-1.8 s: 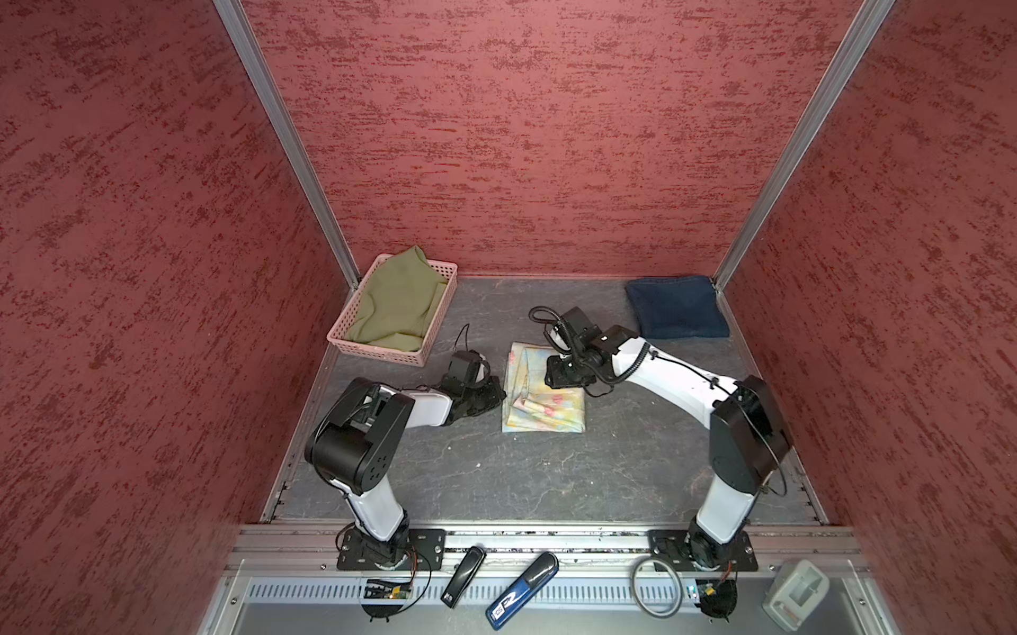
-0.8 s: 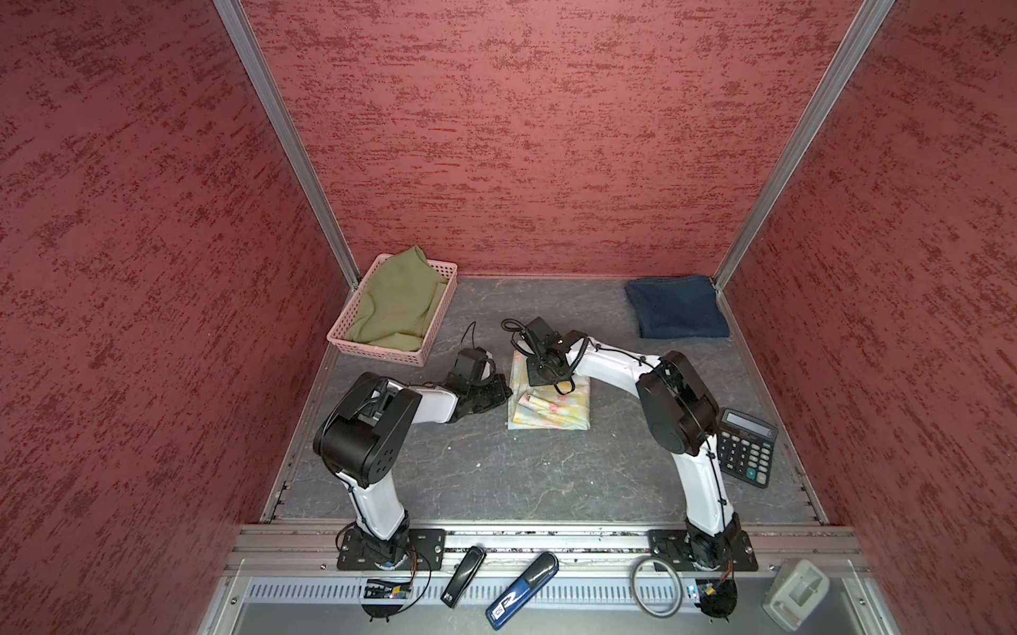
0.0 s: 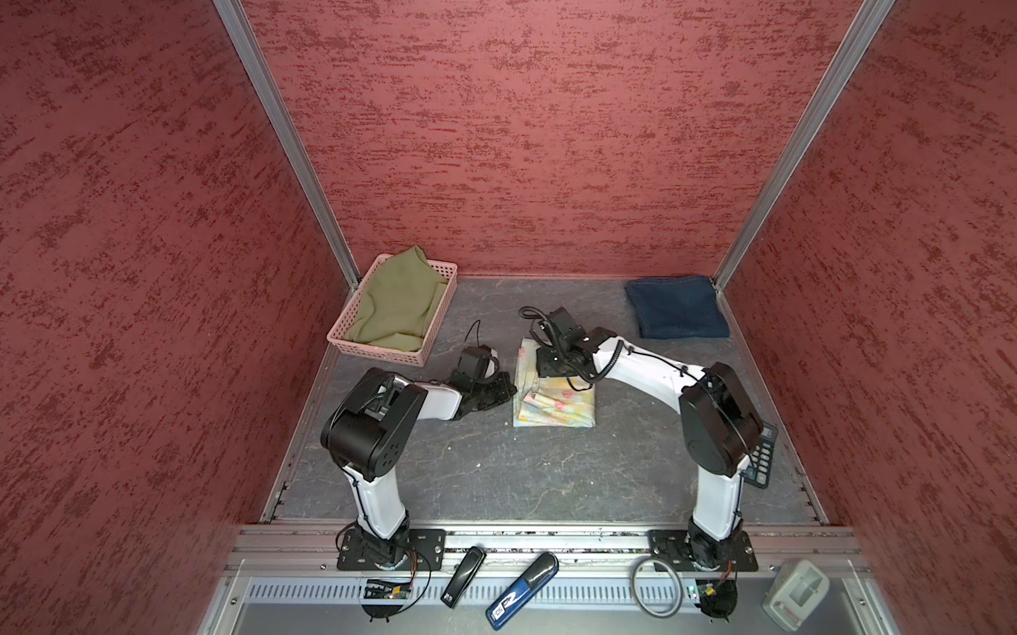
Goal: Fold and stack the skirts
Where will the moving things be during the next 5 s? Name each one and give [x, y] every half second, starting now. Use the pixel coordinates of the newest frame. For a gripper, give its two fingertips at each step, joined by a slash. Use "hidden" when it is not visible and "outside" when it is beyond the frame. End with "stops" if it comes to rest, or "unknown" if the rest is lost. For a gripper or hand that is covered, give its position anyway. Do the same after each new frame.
pastel floral skirt: [555, 384] [556, 381] [558, 377] [558, 369] [593, 345] [631, 319] [670, 294] [680, 299] [689, 306] [697, 311] [699, 313]
robot's left gripper: [516, 391]/[516, 391] [517, 387]/[518, 387] [519, 381]/[520, 381] [518, 378]/[518, 378] [527, 356]/[527, 356] [522, 369]/[522, 369] [522, 372]/[523, 372] [521, 373]/[522, 373] [521, 376]/[521, 376] [509, 380]/[529, 374] [487, 305]/[522, 299]
robot's right gripper: [540, 365]/[559, 364] [592, 344]/[614, 356] [582, 346]/[597, 355] [587, 334]/[588, 335] [617, 288]/[618, 289] [684, 248]/[685, 249] [718, 264]/[719, 266] [736, 248]/[737, 250] [744, 303]/[745, 306] [751, 250]/[770, 281] [639, 268]/[671, 282]

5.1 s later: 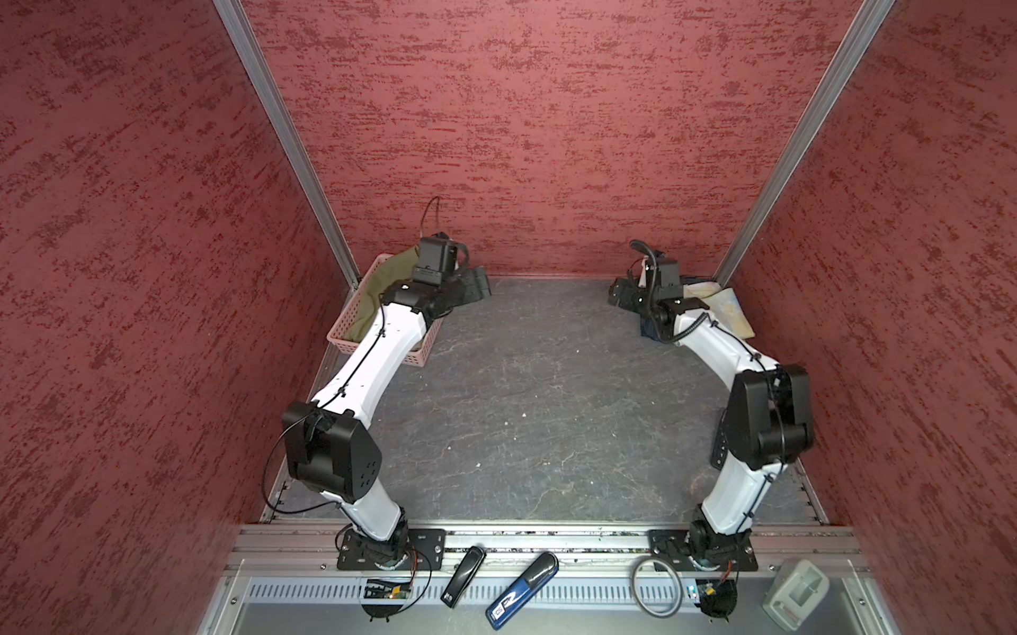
olive green skirt: [397, 302] [397, 302] [399, 300] [434, 308] [556, 367] [547, 398] [545, 394] [543, 394] [584, 359] [631, 317] [629, 314]
robot's left gripper: [452, 291]/[486, 281] [386, 338]/[415, 322] [399, 328]/[399, 328] [433, 211]/[434, 211] [505, 235]/[506, 235] [477, 332]/[508, 323] [499, 329]/[530, 328] [504, 316]/[532, 311] [510, 305]/[510, 305] [476, 261]/[476, 261] [489, 315]/[511, 308]
robot's right gripper: [615, 288]/[647, 298] [585, 324]/[614, 328] [592, 321]/[623, 323] [618, 317]/[651, 325] [674, 300]/[706, 318] [663, 313]/[697, 328] [610, 364]/[633, 377] [594, 351]/[609, 362] [599, 334]/[600, 334] [655, 250]/[656, 250] [671, 212]/[672, 212]

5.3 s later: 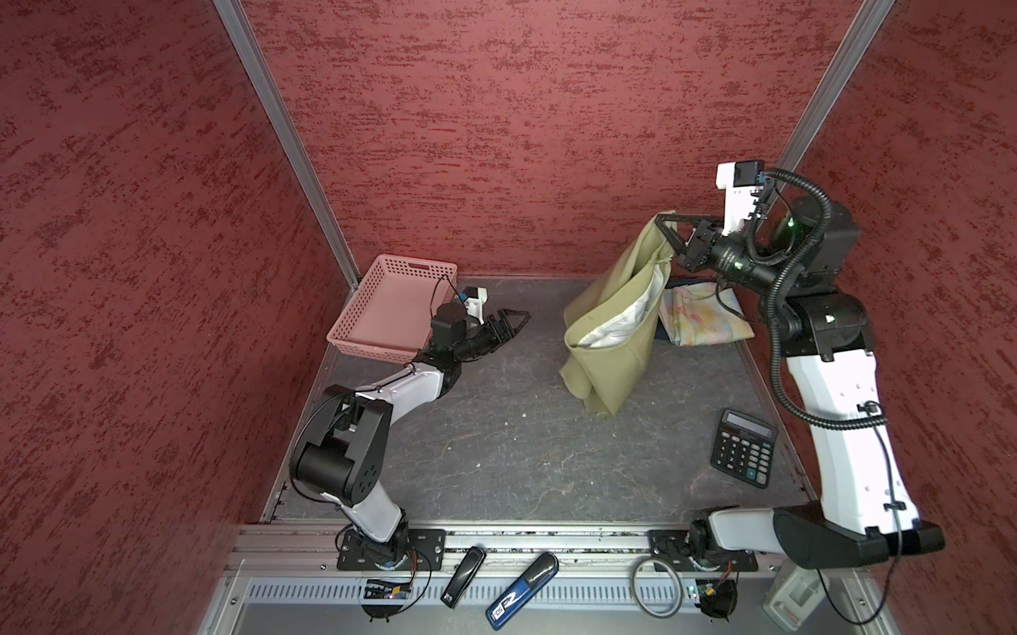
olive green skirt: [617, 324] [639, 294] [623, 310] [596, 317] [585, 314] [575, 397] [572, 400] [572, 400] [572, 400] [560, 385] [551, 371]
robot's left gripper: [513, 327]/[529, 315] [547, 353]/[557, 336] [575, 323]/[576, 322] [525, 294]/[525, 294] [481, 301]/[481, 301] [486, 308]/[486, 308] [486, 290]/[508, 276] [510, 385]/[542, 385] [509, 393]/[541, 399] [492, 370]/[523, 369] [492, 338]/[522, 330]
robot's right gripper: [661, 217]/[662, 217] [660, 208]/[661, 208] [659, 211]/[660, 211] [653, 241]/[654, 241] [692, 254]/[694, 254] [636, 307]/[637, 307] [620, 295]/[648, 305] [640, 359]/[672, 373] [639, 375]/[669, 390] [639, 358]/[669, 372] [618, 382]/[647, 395]

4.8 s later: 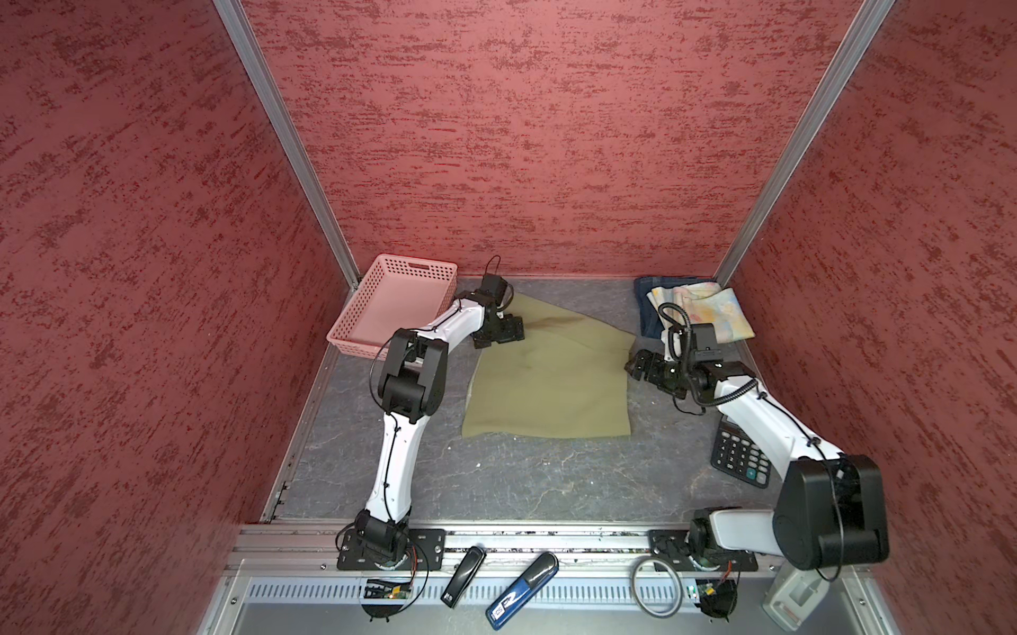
robot's left gripper: [492, 343]/[522, 337] [482, 348]/[515, 343] [448, 435]/[479, 429] [475, 426]/[478, 425] [480, 417]/[481, 417] [480, 349]/[481, 349] [489, 321]/[499, 321] [489, 307]/[525, 311] [513, 362]/[545, 372] [516, 354]/[545, 364] [516, 352]/[545, 362]
robot's right gripper: [626, 367]/[655, 380] [611, 411]/[637, 422] [609, 426]/[631, 436] [610, 429]/[623, 435] [628, 431]/[629, 431] [633, 385]/[634, 385] [619, 349]/[631, 355] [627, 332]/[658, 348] [612, 366]/[634, 389] [620, 355]/[627, 381] [616, 355]/[618, 377]

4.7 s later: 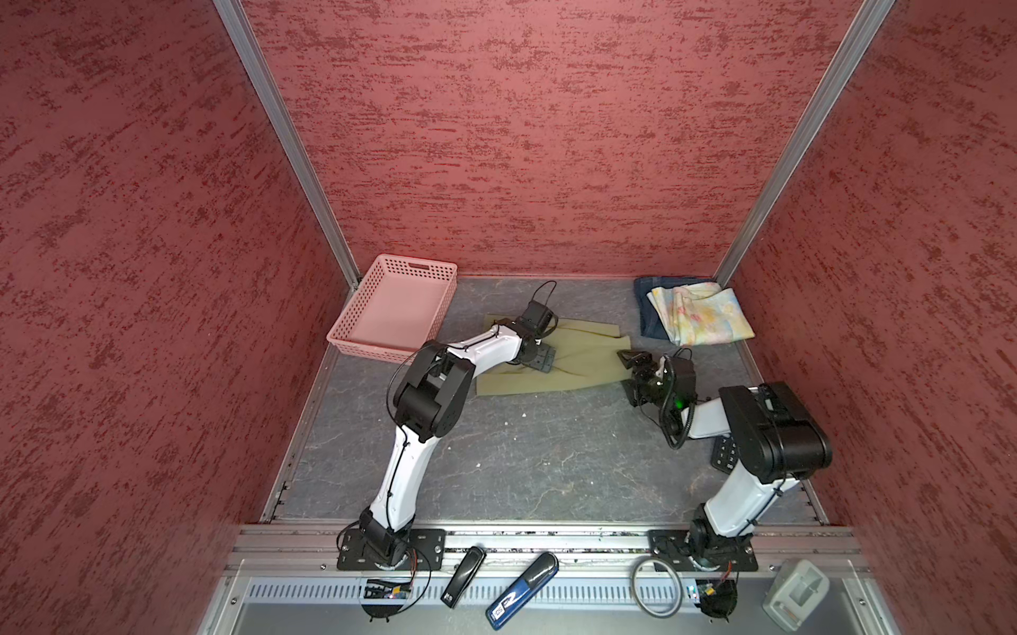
olive green skirt: [553, 356] [553, 353] [547, 349] [536, 354] [536, 365] [545, 383] [539, 378] [533, 374] [528, 371] [532, 377] [536, 381]
robot's left gripper: [517, 352]/[546, 362] [517, 353]/[543, 362] [523, 352]/[547, 358] [511, 353]/[535, 355] [502, 355]/[529, 351] [533, 369]/[560, 365] [550, 401]/[572, 392] [554, 398]/[573, 389] [525, 391]/[542, 379] [487, 388]/[503, 377] [478, 406]/[487, 400]
robot's right gripper: [620, 352]/[623, 378] [617, 360]/[618, 364] [595, 309]/[596, 310] [585, 332]/[586, 332] [593, 352]/[594, 353] [608, 389]/[609, 390] [613, 386]/[614, 387] [571, 360]/[572, 360] [574, 348]/[576, 348] [588, 353]/[589, 353] [596, 357]/[597, 357]

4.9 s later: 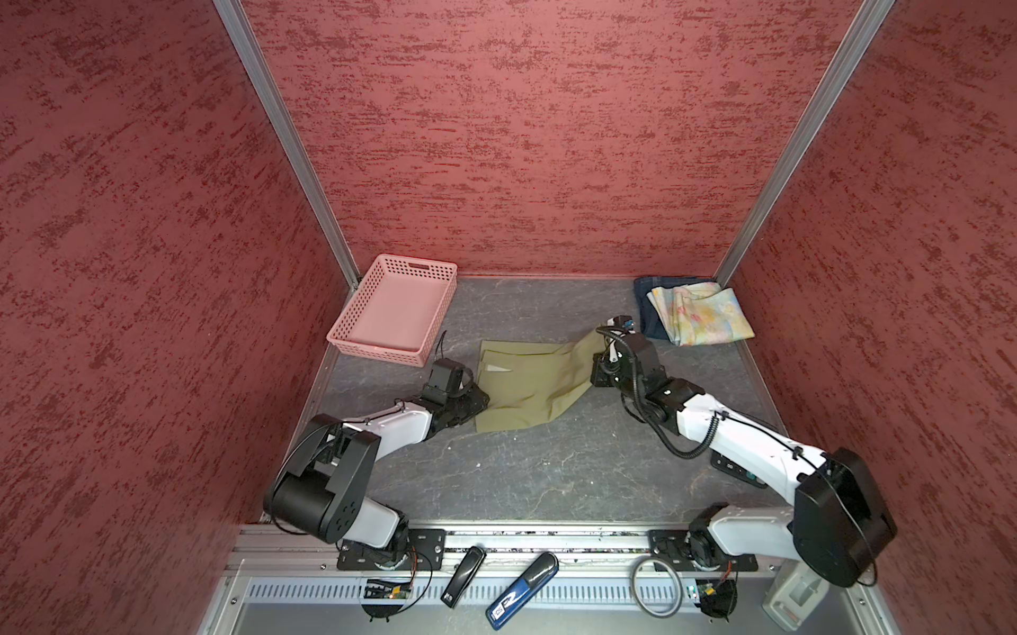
olive green skirt: [536, 381] [537, 382] [538, 383] [538, 384] [538, 385] [537, 386] [539, 386] [542, 381] [597, 338] [649, 301] [680, 294]
robot's left gripper: [477, 406]/[488, 399] [498, 395]/[499, 395] [504, 395]/[504, 395] [504, 395]/[504, 395] [471, 384]/[485, 377] [510, 382]/[530, 382] [512, 398]/[529, 399] [516, 394]/[532, 394] [520, 366]/[536, 366] [521, 364]/[537, 363] [524, 358]/[539, 357]
robot's right gripper: [595, 357]/[597, 357] [581, 349]/[583, 349] [539, 372]/[540, 372] [522, 403]/[525, 402] [546, 344]/[575, 343] [559, 361]/[584, 371] [551, 360]/[570, 369] [554, 362]/[555, 362] [580, 310]/[582, 311] [658, 269]/[660, 269] [695, 269]/[697, 269]

